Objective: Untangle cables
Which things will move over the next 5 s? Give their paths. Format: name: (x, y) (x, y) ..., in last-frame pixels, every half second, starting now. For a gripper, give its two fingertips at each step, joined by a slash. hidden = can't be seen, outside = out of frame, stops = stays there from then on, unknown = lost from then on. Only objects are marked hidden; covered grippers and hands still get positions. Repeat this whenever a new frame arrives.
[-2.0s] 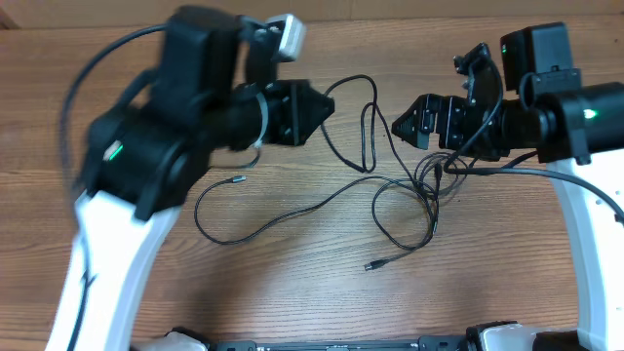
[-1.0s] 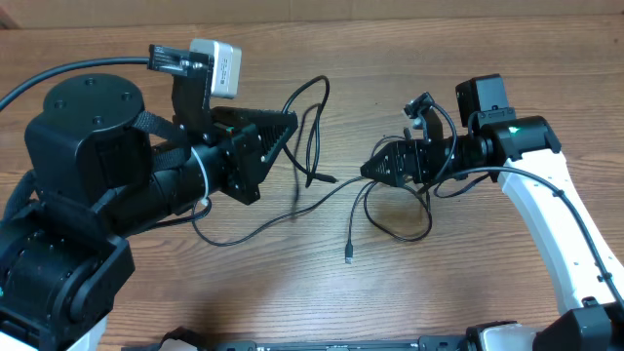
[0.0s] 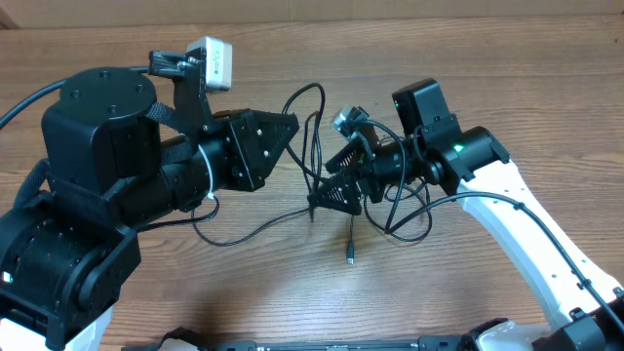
short black USB cable: (320, 151) (341, 159) (327, 151) (306, 142) (297, 146) (359, 150) (374, 140) (371, 127) (408, 98) (457, 79) (450, 82)
black cable with green-tipped plug: (386, 183) (386, 183) (387, 185) (390, 188) (392, 188) (393, 189) (397, 188) (402, 187) (410, 177) (419, 183) (416, 216)
robot's left gripper: (294, 123)/(294, 123) (313, 134)/(313, 134) (285, 132)/(285, 132) (221, 141)/(221, 141) (154, 153)/(159, 150) (144, 153)/(167, 139) (177, 146)/(231, 122) (236, 142)/(273, 136) (241, 148)/(275, 143) stops
robot's right gripper: (314, 199)/(327, 168) (311, 185)/(322, 168) (337, 164)/(339, 164) (372, 158)/(372, 158) (391, 158)/(393, 158) (410, 167)/(410, 167) (402, 168)/(402, 168) (377, 142)/(377, 142) (427, 90)/(427, 90) (521, 52)/(521, 52) (471, 40)/(471, 40)

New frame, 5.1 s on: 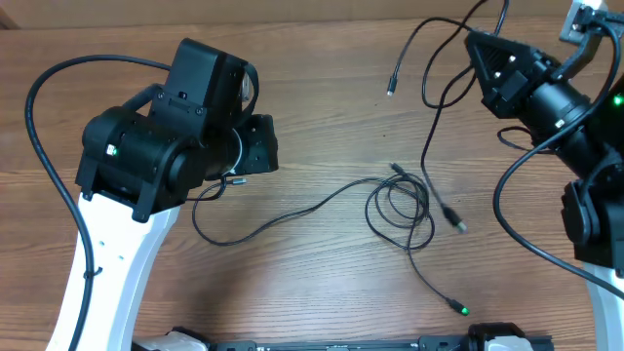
short black USB cable: (449, 83) (483, 85) (489, 73) (501, 68) (501, 68) (499, 69) (491, 70) (483, 72) (478, 73) stops
robot's right gripper: (474, 43)/(474, 43) (498, 28)/(498, 28) (546, 56)/(572, 84) (531, 95)/(556, 124) (494, 117)/(526, 141) (484, 125)/(519, 137) (474, 129)/(493, 133) (440, 117)/(440, 117) (447, 57)/(463, 72) (468, 81)/(486, 98) (463, 83)/(468, 88)

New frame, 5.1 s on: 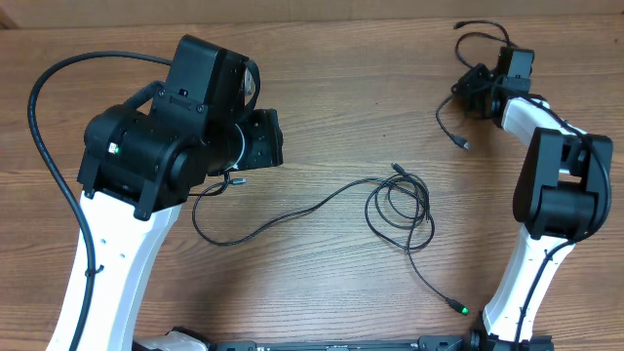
short black USB cable: (476, 71) (463, 49) (460, 49) (460, 49) (460, 49) (460, 50) (465, 55) (472, 60) stops
robot's right gripper: (461, 82)/(463, 84) (453, 13)/(465, 34) (473, 49)/(499, 73) (473, 61)/(500, 84) (481, 66)/(504, 85) (478, 73)/(498, 86) (497, 87)/(505, 92) (530, 101)/(530, 101) (502, 78)/(525, 91) (495, 89)/(517, 101) (498, 91)/(518, 101)

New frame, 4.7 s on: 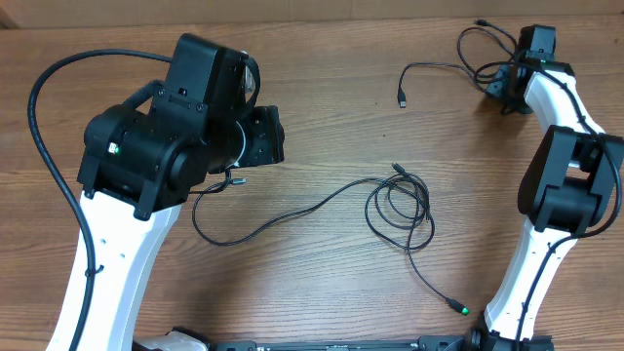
short black USB cable: (472, 60) (472, 60) (472, 60) (472, 60) (472, 60) (471, 63) (472, 83) stops
robot's right gripper: (499, 92)/(515, 100) (497, 93)/(518, 103) (497, 100)/(516, 108) (496, 95)/(523, 108) (497, 79)/(525, 93) (508, 97)/(512, 99) (525, 105)/(525, 105) (539, 74)/(544, 81) (458, 87)/(477, 101) (393, 117)/(423, 126) (400, 136)/(413, 139)

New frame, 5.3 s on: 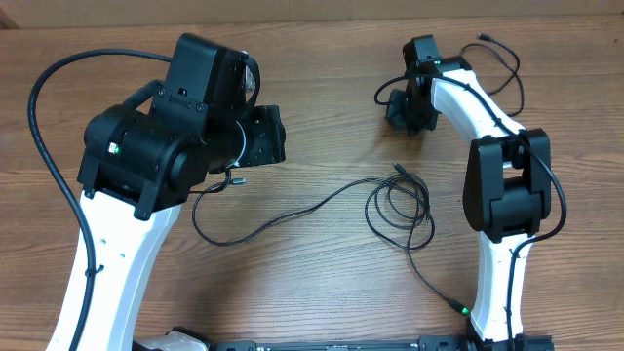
short black USB cable: (474, 83) (486, 72) (484, 66) (484, 65) (484, 60) (485, 55) stops
robot's left gripper: (244, 140)/(282, 134) (244, 140)/(283, 135) (244, 140)/(283, 135) (244, 140)/(282, 135) (244, 140)/(283, 135) (244, 140)/(283, 134) (243, 142)/(288, 136) (236, 169)/(291, 164) (218, 200)/(275, 194) (240, 191)/(294, 183) (254, 182)/(306, 174)
robot's right gripper: (397, 121)/(400, 122) (429, 64)/(457, 80) (474, 82)/(505, 107) (478, 89)/(508, 115) (482, 73)/(512, 99) (476, 70)/(505, 96) (497, 57)/(534, 84) (478, 91)/(520, 122) (386, 157)/(433, 169) (364, 181)/(408, 189) (358, 159)/(400, 167)

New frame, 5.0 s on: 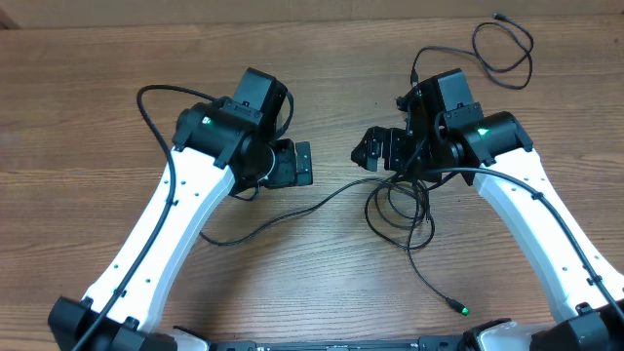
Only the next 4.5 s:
black cable with green-tipped plug: (415, 222) (415, 222) (415, 222) (415, 222) (415, 222) (415, 222) (415, 222) (409, 223) (400, 224) (394, 224)
robot's left gripper: (254, 182)/(306, 174) (256, 182)/(307, 175) (253, 189)/(305, 181) (248, 194)/(299, 186) stops
robot's right gripper: (358, 159)/(400, 167) (369, 173)/(414, 181) (369, 175)/(412, 185) (379, 173)/(411, 181) (374, 190)/(409, 198) (383, 197)/(410, 202) (384, 207)/(401, 211) (379, 205)/(404, 210) (389, 218)/(389, 218) (391, 171)/(391, 171)

